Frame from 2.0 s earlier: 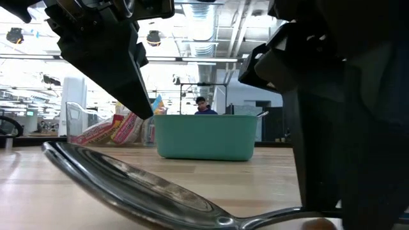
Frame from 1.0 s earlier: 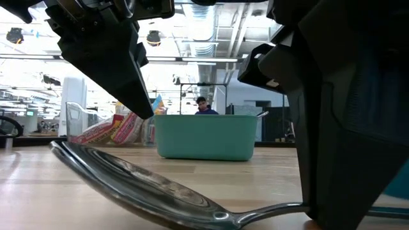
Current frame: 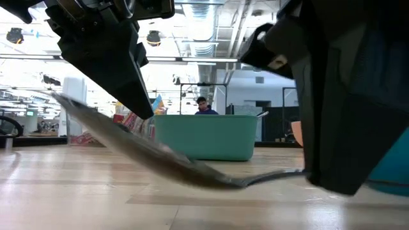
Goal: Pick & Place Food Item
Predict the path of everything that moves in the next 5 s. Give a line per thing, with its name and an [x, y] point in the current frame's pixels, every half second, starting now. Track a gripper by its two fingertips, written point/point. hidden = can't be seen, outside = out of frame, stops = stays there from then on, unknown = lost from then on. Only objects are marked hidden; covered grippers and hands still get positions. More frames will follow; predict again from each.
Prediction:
large metal spoon: [284, 160] [284, 49] hidden hidden hidden hidden [251, 9] [229, 10] [220, 20] [214, 34] [208, 47]
robot's left gripper: [148, 115]/[148, 115] [148, 115]/[148, 115] [148, 115]/[148, 115] [148, 115]/[148, 115] [155, 99]/[155, 99] [135, 39]/[135, 39] [107, 23]/[107, 23] [91, 30]/[91, 30] [73, 29]/[73, 29] stops
robot's right gripper: [341, 189]/[340, 189] [309, 54]/[308, 54] outside outside outside outside [250, 21]/[250, 21] [224, 15]/[224, 16] [219, 29]/[219, 30] [207, 39]/[207, 39] [201, 44]/[201, 44]

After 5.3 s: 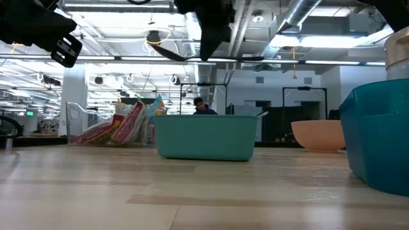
large metal spoon: [204, 56] [209, 77] [216, 95] [222, 106] [223, 109] [223, 109] [225, 113] [226, 121] [224, 125] stops
robot's right gripper: [205, 62]/[205, 62] [209, 81]/[209, 81] [218, 99]/[218, 99] [226, 113]/[226, 113] [222, 113]/[222, 113] [223, 113]/[223, 113] [223, 113]/[223, 113] [227, 129]/[227, 129] [226, 129]/[226, 129] [225, 129]/[226, 129] [226, 125]/[227, 125]

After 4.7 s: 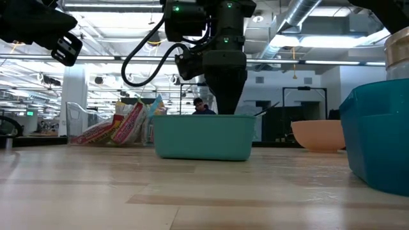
robot's right gripper: [226, 129]/[226, 129] [223, 118]/[223, 119] [215, 99]/[215, 100] [203, 77]/[203, 78] [183, 70]/[183, 70] [176, 74]/[176, 74] [180, 83]/[180, 83] [144, 32]/[144, 32] [146, 36]/[146, 36] outside outside

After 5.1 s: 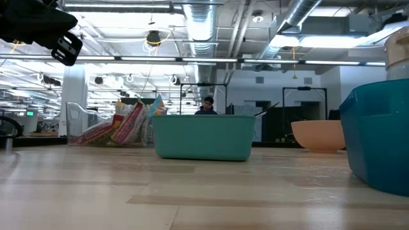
robot's right gripper: outside outside outside outside outside outside outside outside outside [338, 6]/[338, 6] [332, 39]/[332, 39]

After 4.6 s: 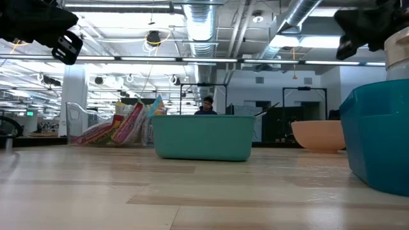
robot's left gripper: [76, 20]/[76, 20] [76, 20]/[76, 20] [76, 20]/[76, 20] [76, 20]/[76, 20] [75, 27]/[75, 27] outside outside outside outside [186, 27]/[186, 27] [191, 51]/[191, 51]
robot's right gripper: [336, 13]/[336, 13] [332, 48]/[332, 48] stops

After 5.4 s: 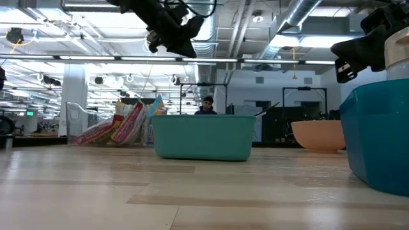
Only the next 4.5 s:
robot's left gripper: [194, 56]/[194, 56] [206, 71]/[206, 71] [199, 91]/[199, 91] [199, 93]/[199, 93] [205, 102]/[205, 102] [200, 128]/[200, 128] [193, 129]/[198, 129] [193, 125]/[203, 125] [191, 128]/[201, 128] [189, 133]/[199, 132]

